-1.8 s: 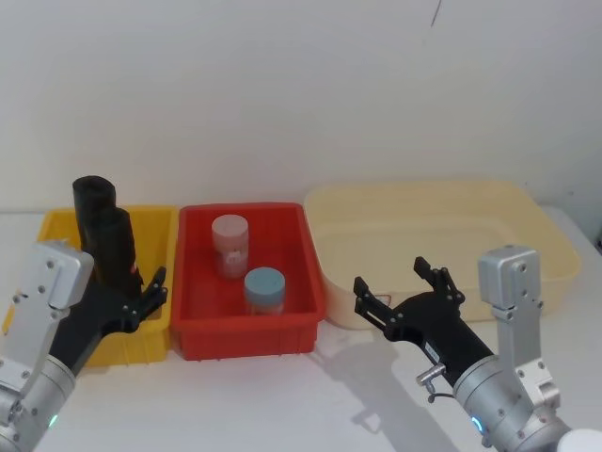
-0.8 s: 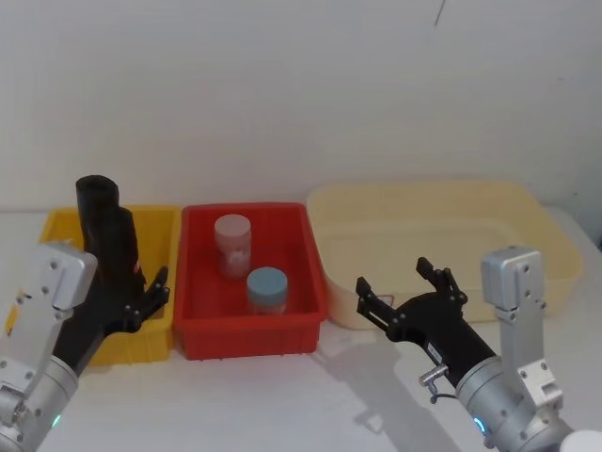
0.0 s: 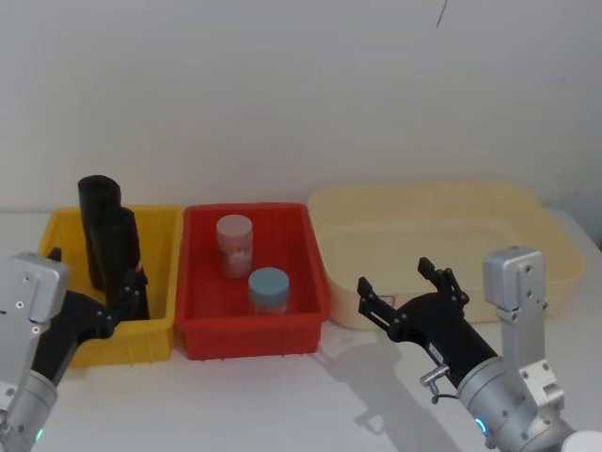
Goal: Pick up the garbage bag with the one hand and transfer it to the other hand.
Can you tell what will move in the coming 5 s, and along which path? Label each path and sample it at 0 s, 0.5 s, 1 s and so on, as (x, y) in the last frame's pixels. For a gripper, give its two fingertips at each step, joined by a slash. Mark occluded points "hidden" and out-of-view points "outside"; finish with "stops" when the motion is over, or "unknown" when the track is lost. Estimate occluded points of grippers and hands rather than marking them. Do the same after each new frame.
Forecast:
black garbage bag roll: (119, 266) (119, 266) (119, 266) (119, 266) (115, 258) (120, 222) (166, 183) (246, 180) (333, 193) (374, 206) (386, 212)
robot's left gripper: (62, 249)/(133, 272) (58, 248)/(127, 267) (78, 233)/(143, 250) (96, 225)/(151, 239) (103, 220)/(134, 227) (102, 168)/(128, 176) (160, 130)/(184, 141) (254, 129)/(276, 144) (346, 145)/(365, 162) (389, 157)/(407, 174) (397, 162)/(415, 179)

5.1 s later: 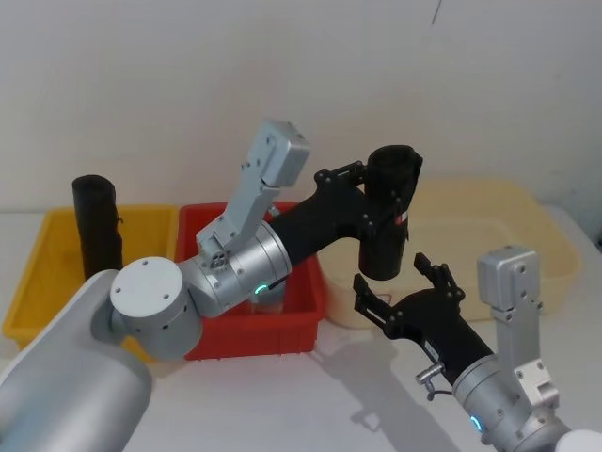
black garbage bag roll: (388, 213) (390, 213) (392, 214) (395, 213) (404, 206) (413, 200) (425, 197) (450, 214) (476, 231) (481, 234) (481, 234)
robot's left gripper: (398, 163)/(416, 179) (400, 164)/(418, 180) (401, 164)/(418, 181) (401, 164)/(419, 181) (400, 164)/(419, 181) (391, 154)/(431, 191) (386, 152)/(434, 195) (386, 152)/(434, 195) (386, 152)/(433, 195) (355, 145)/(407, 186) (295, 139)/(356, 179)
robot's right gripper: (357, 274)/(416, 253) (355, 265)/(416, 239) (346, 251)/(407, 224) (351, 232)/(406, 211) (369, 220)/(404, 208) (373, 216)/(408, 204) (400, 195)/(434, 188) (457, 174)/(494, 169) (472, 164)/(534, 152) (445, 148)/(509, 128) (399, 163)/(461, 138)

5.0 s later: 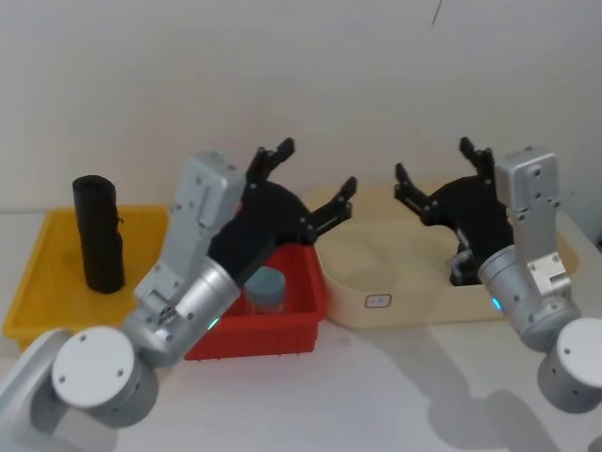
robot's left gripper: (295, 139)/(356, 179) (229, 156)/(298, 192) (180, 178)/(254, 210) (167, 184)/(242, 215) (163, 185)/(239, 216) stops
robot's right gripper: (399, 163)/(461, 138) (334, 203)/(392, 171) (272, 247)/(326, 208) (238, 287)/(288, 246) (241, 285)/(290, 247) (239, 293)/(284, 253) (230, 309)/(272, 266) (231, 307)/(273, 266) (232, 306)/(273, 267) (233, 303)/(274, 267) (234, 295)/(275, 260)

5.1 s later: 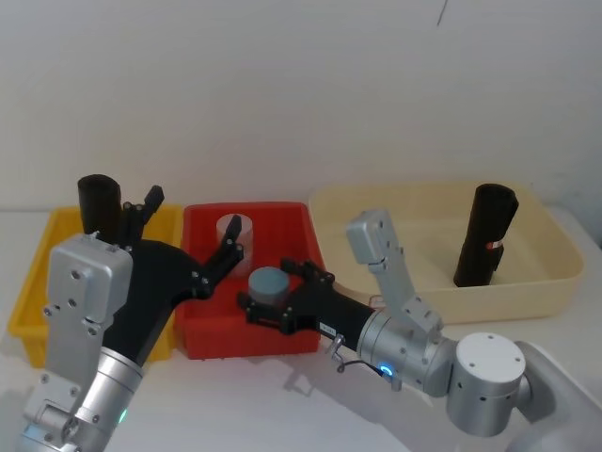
jar with blue lid: (265, 296) (265, 296) (265, 296) (265, 296) (263, 296) (265, 280) (277, 237) (337, 185) (386, 197) (396, 227) (397, 258)
robot's right gripper: (234, 292)/(276, 258) (236, 287)/(278, 253) (242, 286)/(283, 253) (240, 291)/(282, 258) (239, 296)/(277, 265) (245, 281)/(272, 261) (260, 225)/(290, 210) (331, 154)/(363, 144) (378, 170)/(410, 158) (374, 224)/(406, 206) (372, 227)/(418, 202)

